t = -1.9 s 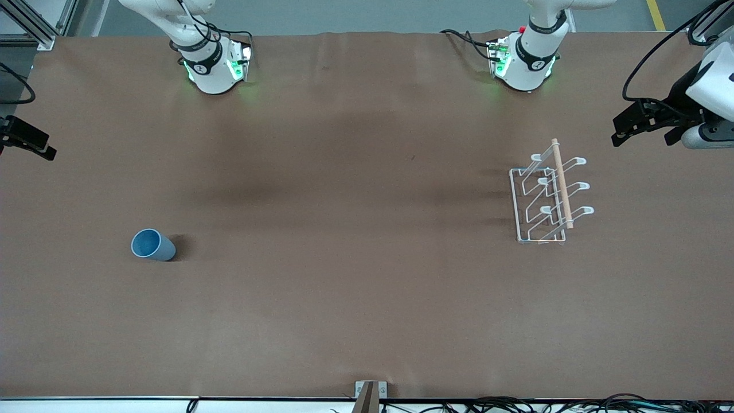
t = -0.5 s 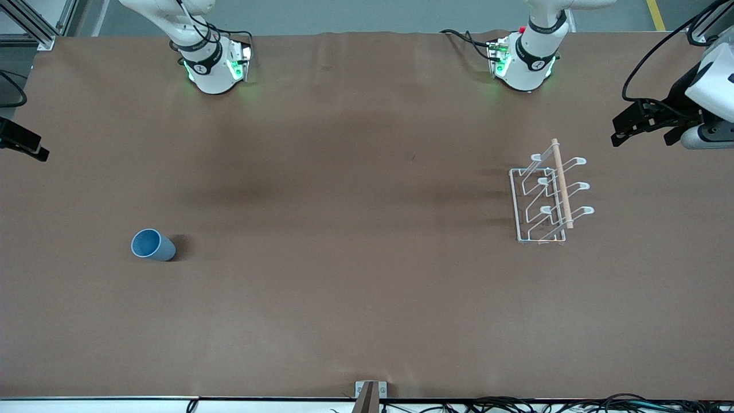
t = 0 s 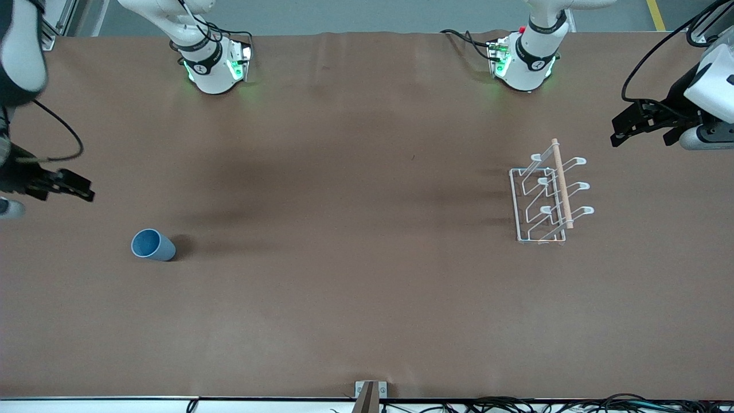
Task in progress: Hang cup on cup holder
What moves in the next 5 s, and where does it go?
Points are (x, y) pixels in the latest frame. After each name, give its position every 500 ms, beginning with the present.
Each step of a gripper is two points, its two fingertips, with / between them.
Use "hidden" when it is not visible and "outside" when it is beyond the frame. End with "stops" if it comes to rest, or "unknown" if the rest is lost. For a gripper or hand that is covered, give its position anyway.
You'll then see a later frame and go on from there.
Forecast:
blue cup: (153, 244) (153, 244) (153, 244) (153, 244) (156, 243) (163, 233) (204, 209) (277, 178) (323, 161) (338, 156) (352, 151)
robot's left gripper: (614, 143)/(663, 142) (613, 144)/(661, 142) (612, 144)/(660, 143) (612, 144)/(660, 143) (612, 144)/(660, 143) (611, 144)/(659, 143) (611, 144)/(659, 143) (611, 144)/(659, 143) (597, 136)/(644, 152) (525, 120)/(559, 153) (440, 110)/(461, 147)
robot's right gripper: (48, 196)/(91, 198) (90, 229)/(126, 228) (115, 243)/(147, 241) (128, 244)/(149, 242) (141, 244)/(142, 244) (131, 243)/(132, 243) (189, 209)/(190, 209) (273, 179)/(274, 179) (328, 159)/(328, 158) (351, 152)/(351, 152) (354, 148)/(354, 148)

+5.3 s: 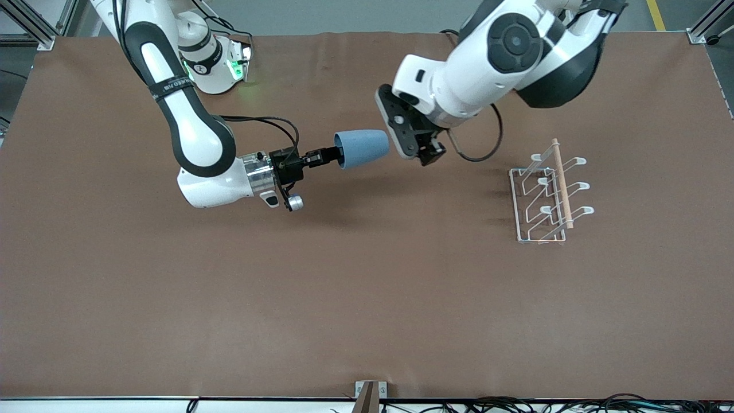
blue cup: (361, 148) (361, 149) (360, 150) (360, 150) (364, 155) (380, 159) (437, 159) (492, 162) (528, 183) (557, 202) (556, 207)
robot's left gripper: (395, 117)/(412, 155) (367, 120)/(380, 158) (355, 133)/(368, 169) (352, 133)/(363, 167) (354, 137)/(362, 166) (367, 145)/(377, 174) (446, 149)/(456, 178) (499, 149)/(505, 177) (545, 170)/(549, 198) (566, 196)/(566, 224) (564, 197)/(562, 223)
robot's right gripper: (354, 148)/(354, 148) (353, 148)/(354, 148) (353, 150)/(353, 150) (354, 149)/(354, 149) (354, 150)/(354, 150) (342, 157)/(346, 155) (268, 192)/(278, 191) (171, 216)/(202, 216) (65, 215)/(108, 220) outside/(42, 160) outside/(42, 163)

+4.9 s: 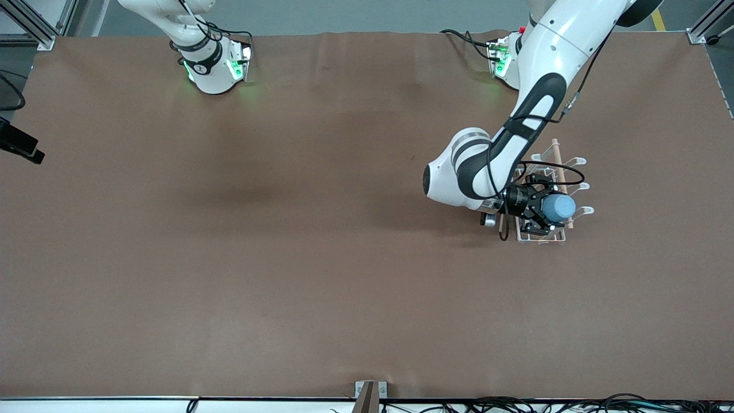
blue cup: (556, 208) (554, 205) (535, 217) stops
robot's left gripper: (566, 197)/(564, 224) (566, 192)/(565, 219) (563, 180)/(570, 212) (569, 185)/(590, 212) (571, 195)/(615, 207) (590, 195)/(639, 198) (599, 165)/(647, 165) (607, 155)/(657, 156) (626, 157)/(676, 157) stops

